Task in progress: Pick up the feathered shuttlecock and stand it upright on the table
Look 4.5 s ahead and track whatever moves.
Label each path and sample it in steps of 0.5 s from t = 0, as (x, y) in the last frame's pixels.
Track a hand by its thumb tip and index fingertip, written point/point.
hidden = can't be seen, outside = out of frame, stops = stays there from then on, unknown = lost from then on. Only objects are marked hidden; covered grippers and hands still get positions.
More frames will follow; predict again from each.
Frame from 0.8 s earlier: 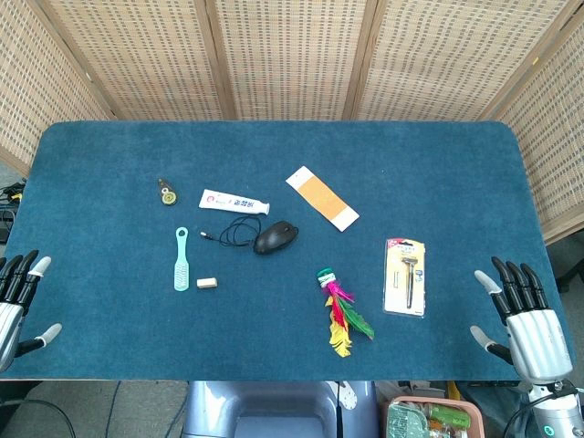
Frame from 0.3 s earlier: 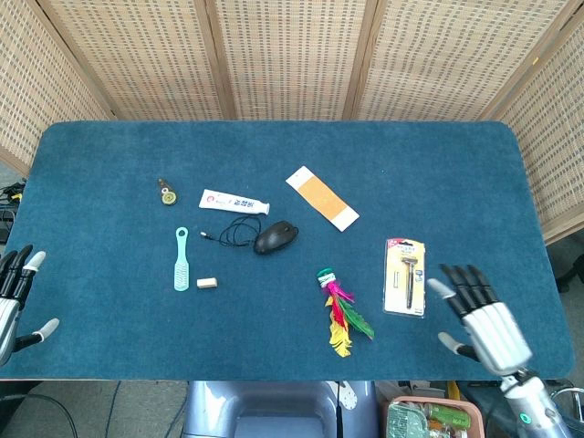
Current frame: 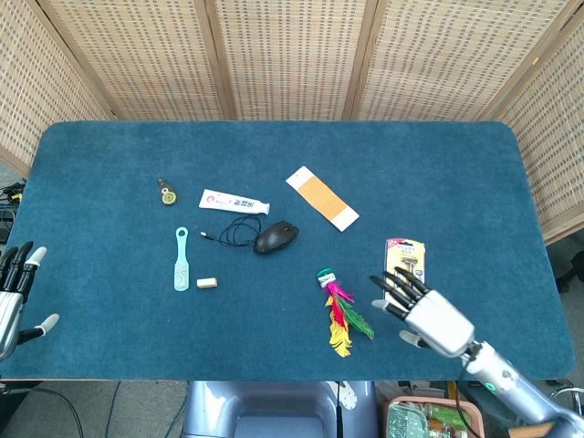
colorful feathered shuttlecock: (341, 310) (341, 310) (341, 310) (341, 310) (341, 310) (323, 304) (311, 274) (317, 263) (328, 253) (330, 252)
left hand: (57, 316)/(44, 249) (55, 310)/(42, 244) (55, 309)/(42, 242) (55, 308)/(41, 241) (54, 308)/(40, 241) (53, 308)/(39, 241) (50, 308)/(34, 240) (51, 311)/(35, 242) (50, 313)/(33, 244) (46, 314)/(26, 246)
right hand: (401, 334)/(373, 303) (367, 328)/(350, 310) (355, 325)/(343, 312) (350, 322)/(340, 313) (347, 319)/(338, 310) (339, 310)/(329, 300) (323, 274)/(320, 267) (331, 268)/(330, 262) (347, 264)/(338, 221) (402, 269)/(396, 212)

